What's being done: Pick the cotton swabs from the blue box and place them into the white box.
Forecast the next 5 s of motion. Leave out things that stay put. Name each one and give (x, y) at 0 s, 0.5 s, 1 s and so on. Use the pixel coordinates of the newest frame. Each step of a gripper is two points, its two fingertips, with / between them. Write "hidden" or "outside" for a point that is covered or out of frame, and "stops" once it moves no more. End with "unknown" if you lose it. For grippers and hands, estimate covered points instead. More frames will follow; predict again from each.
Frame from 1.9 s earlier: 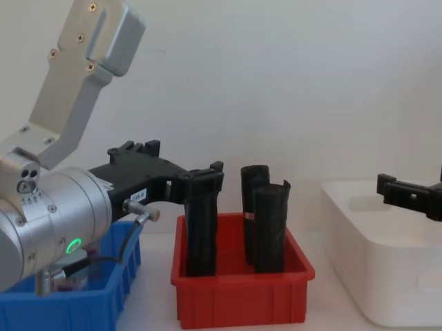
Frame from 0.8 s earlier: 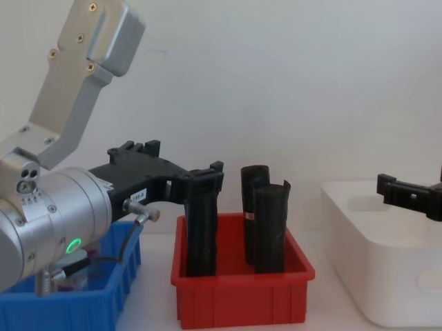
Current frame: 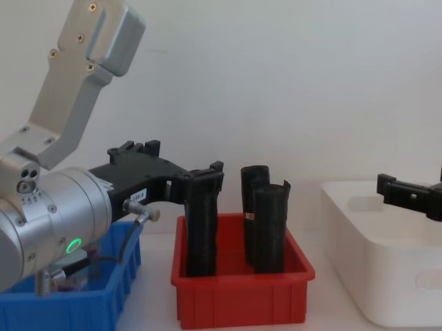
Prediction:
clear cotton swab jar with light blue lid: (69, 277) (69, 277) (69, 277) (69, 277) (69, 277) (69, 277) (69, 277) (69, 277) (69, 277) (68, 276) (77, 250)
left gripper: (218, 173)/(155, 150) (218, 173)/(155, 150) (212, 174)/(149, 151) (181, 182)/(119, 162) (139, 202)/(80, 186) (122, 222)/(65, 207) (104, 241)/(49, 229) (93, 256)/(40, 245) (90, 264)/(38, 253) (86, 267)/(45, 258) (95, 238)/(57, 229)

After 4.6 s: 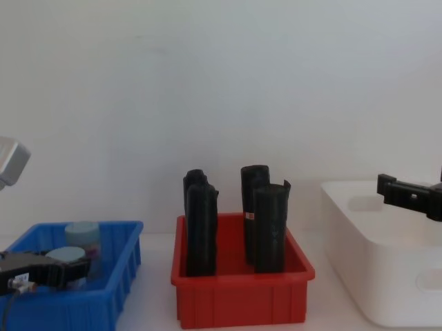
clear cotton swab jar with light blue lid: (68, 276) (79, 244) (91, 212) (126, 176) (171, 146) (191, 132) (196, 129) (198, 128) stops
left gripper: (86, 267)/(47, 259) (98, 231)/(60, 222) (109, 195)/(72, 185) (143, 157)/(105, 146) (186, 123)/(151, 114) (206, 108)/(171, 101) (211, 104)/(175, 98) (213, 102)/(177, 96) stops
right gripper: (383, 184)/(441, 172) (383, 184)/(441, 172) (383, 184)/(441, 172) (383, 184)/(441, 172) (383, 184)/(441, 172) (383, 184)/(441, 172) (379, 181)/(439, 167) (354, 168)/(409, 151) (316, 155)/(363, 134) (280, 161)/(321, 140) (244, 167)/(279, 146)

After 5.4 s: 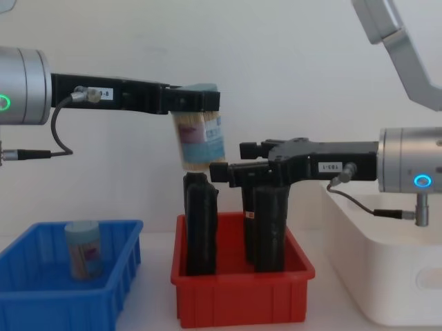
clear cotton swab jar with light blue lid: (199, 128) (199, 128) (198, 128) (197, 127) (193, 127) (207, 127) (222, 127) (259, 126) (301, 126) (346, 130) (390, 153)
right gripper: (215, 172)/(245, 151) (205, 167)/(239, 147) (194, 161)/(233, 144) (186, 156)/(225, 142) (184, 153)/(213, 143) (199, 152)/(227, 143) (213, 152)/(240, 143) (248, 150)/(276, 142) (288, 148)/(317, 140) (331, 150)/(362, 144) (373, 163)/(405, 156)

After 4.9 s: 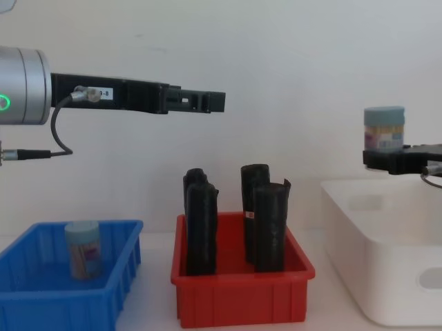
clear cotton swab jar with light blue lid: (384, 139) (416, 209) (436, 276) stops
left gripper: (220, 102)/(175, 95) (220, 102)/(175, 95) (220, 102)/(175, 95) (220, 102)/(175, 95) (220, 102)/(175, 95) (220, 114)/(174, 104) (221, 138)/(169, 122) (221, 160)/(163, 139) (219, 171)/(157, 147) stops
right gripper: (367, 159)/(401, 152) (397, 179)/(424, 172) (418, 194)/(441, 188) (421, 181)/(441, 174) (424, 164)/(441, 157) (421, 168)/(441, 160) (409, 175)/(441, 166) (397, 181)/(441, 171) (387, 184)/(441, 172) (382, 184)/(441, 172) (382, 183)/(441, 172)

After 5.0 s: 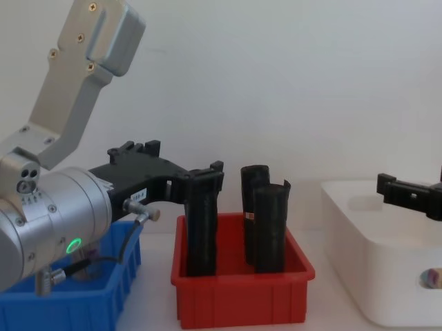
black roll of garbage bags: (270, 239) (270, 239) (270, 239) (270, 239) (270, 239) (270, 239) (268, 238) (267, 223) (285, 172) (324, 157) (363, 143)
right gripper: (382, 183)/(441, 172) (378, 185)/(441, 173) (342, 194)/(399, 180) (307, 201)/(359, 185) (272, 208)/(320, 190) (253, 212)/(294, 195) (249, 212)/(280, 198) (250, 195)/(282, 183) (271, 138)/(305, 130) (309, 122)/(344, 115) (347, 106)/(382, 100)

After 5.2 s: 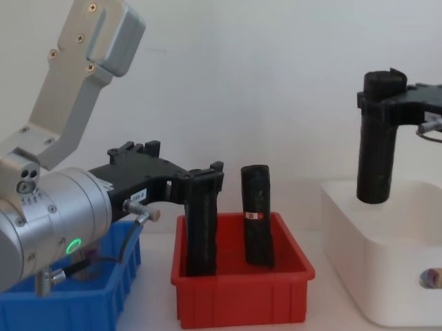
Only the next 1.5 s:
black roll of garbage bags: (379, 137) (389, 162) (395, 225) (387, 245)
right gripper: (362, 100)/(398, 94) (371, 126)/(405, 120) (372, 142)/(415, 131) (372, 144)/(421, 132)

